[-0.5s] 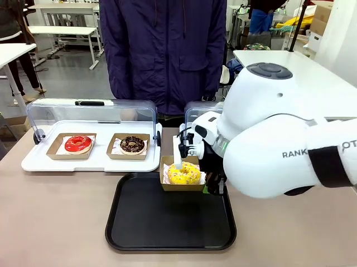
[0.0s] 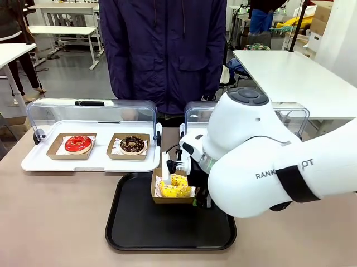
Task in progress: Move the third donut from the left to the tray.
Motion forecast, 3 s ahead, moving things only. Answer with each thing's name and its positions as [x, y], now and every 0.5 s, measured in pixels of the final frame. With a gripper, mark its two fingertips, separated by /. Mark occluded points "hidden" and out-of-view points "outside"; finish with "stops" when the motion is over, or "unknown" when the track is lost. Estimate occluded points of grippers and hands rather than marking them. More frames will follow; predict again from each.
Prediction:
yellow sprinkled donut in cardboard box: [174, 186] [174, 192] [175, 198] stops
robot's right gripper: [196, 203]/[196, 204] [193, 212]/[193, 213] [195, 217]/[196, 218] [196, 205]/[198, 231] [198, 203]/[200, 228] [200, 188]/[204, 217] [201, 185]/[206, 213]

